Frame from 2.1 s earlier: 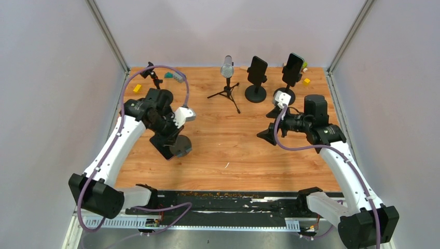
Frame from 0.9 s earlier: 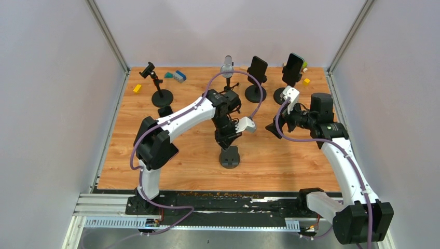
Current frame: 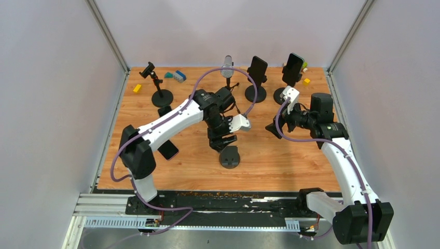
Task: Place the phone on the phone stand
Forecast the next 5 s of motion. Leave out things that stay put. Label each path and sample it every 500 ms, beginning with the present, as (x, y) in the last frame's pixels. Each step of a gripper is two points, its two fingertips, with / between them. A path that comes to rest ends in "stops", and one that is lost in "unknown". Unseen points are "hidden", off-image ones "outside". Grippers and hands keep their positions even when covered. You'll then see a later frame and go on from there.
left gripper: (217, 151)/(237, 139) (195, 145)/(211, 132) (172, 139)/(185, 125) (170, 132)/(178, 122) (164, 137)/(171, 126) (163, 141)/(168, 129) (163, 143)/(168, 129) (161, 140)/(167, 127) (162, 136)/(169, 125) (164, 137)/(174, 129) (163, 137)/(175, 133)

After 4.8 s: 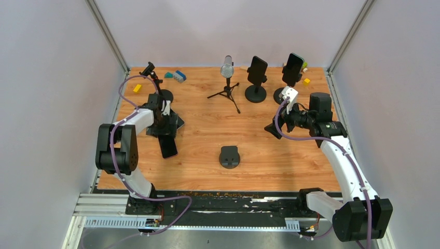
black smartphone: (167, 144) (166, 144) (164, 146) (158, 154) (158, 154) (158, 154) (157, 153) (158, 153) (163, 151) (168, 148) (174, 145)
left gripper: (164, 137)/(175, 131) (162, 137)/(175, 134) (159, 136)/(173, 138) (154, 142)/(170, 147) (151, 146)/(168, 152) (150, 146)/(167, 153) (149, 147)/(165, 153) (151, 148)/(166, 153) (156, 147)/(170, 151) (161, 145)/(176, 149) (166, 144)/(181, 148)
right gripper: (264, 128)/(277, 118) (264, 128)/(277, 118) (264, 128)/(277, 118) (264, 128)/(277, 118) (264, 128)/(277, 118) (264, 128)/(277, 118) (264, 128)/(277, 118) (263, 128)/(277, 118) (261, 132)/(272, 116) (248, 138)/(256, 121) (231, 145)/(235, 128)

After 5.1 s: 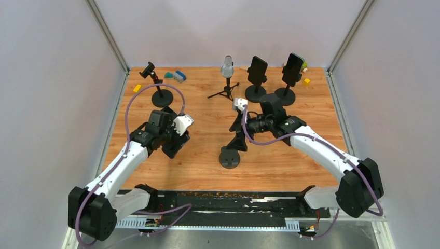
black smartphone: (175, 144) (175, 145) (175, 145) (176, 145) (177, 144) (179, 144) (182, 142) (194, 137) (216, 140) (220, 143) (225, 147)
left gripper: (168, 143)/(183, 147) (168, 144)/(182, 148) (168, 145)/(182, 149) (169, 146)/(182, 149) (169, 146)/(183, 149) (171, 146)/(183, 149) (171, 147)/(184, 149) (167, 158)/(184, 143) (171, 158)/(186, 141) stops
right gripper: (227, 147)/(230, 130) (209, 143)/(214, 125) (193, 139)/(199, 119) (185, 137)/(188, 117) (186, 136)/(183, 119) (189, 136)/(185, 122) (192, 136)/(187, 126) (203, 135)/(199, 128) (223, 137)/(219, 131) (226, 139)/(221, 134) (229, 142)/(224, 137)

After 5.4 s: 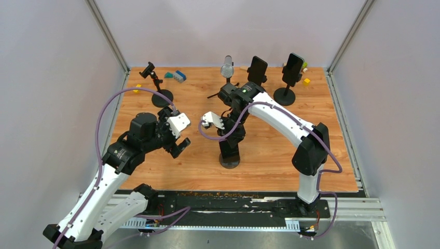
left gripper: (174, 158)/(190, 141) (174, 158)/(190, 141) (174, 158)/(190, 142) (174, 159)/(190, 142) (174, 159)/(190, 142) (174, 160)/(190, 143) (174, 160)/(190, 144) (176, 161)/(192, 145) (189, 161)/(206, 153) (200, 158)/(218, 155) (211, 157)/(228, 157)
right gripper: (231, 144)/(226, 139) (232, 144)/(226, 139) (233, 144)/(226, 139) (234, 143)/(226, 138) (238, 142)/(225, 136) (240, 142)/(224, 134) (242, 141)/(223, 132) (245, 141)/(225, 130) (248, 142)/(247, 127) (255, 143)/(262, 126) (258, 142)/(267, 127)

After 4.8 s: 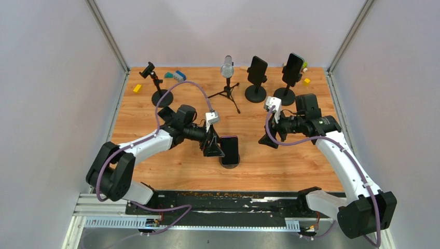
round black phone stand: (230, 157) (230, 157) (230, 157) (230, 157) (226, 152) (215, 138) (204, 125) (195, 111) (194, 103) stops
black smartphone: (230, 150) (230, 150) (230, 150) (230, 149) (226, 144) (215, 130) (204, 116) (196, 102) (195, 94) stops
left gripper: (206, 155)/(224, 155) (213, 155)/(229, 156) (216, 153)/(230, 154) (219, 153)/(229, 154) (216, 148)/(224, 149) (206, 134)/(214, 135) (195, 120)/(203, 121) (187, 107)/(194, 107) (186, 98)/(193, 98) (185, 95)/(194, 95) (183, 94)/(195, 95)

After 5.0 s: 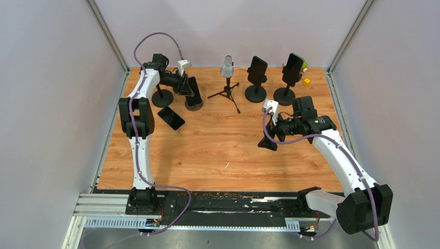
black clamp stand with pole: (157, 87) (157, 87) (157, 87) (157, 87) (157, 87) (157, 87) (157, 87) (157, 87) (158, 86) (155, 87) (144, 92)
left gripper: (183, 94)/(195, 95) (180, 97)/(194, 97) (175, 102)/(189, 101) (165, 99)/(176, 85) (153, 90)/(166, 72) (145, 83)/(161, 68) (146, 83)/(162, 70) (146, 81)/(162, 70) (146, 80)/(158, 71) (143, 79)/(152, 72) (133, 77)/(139, 72)

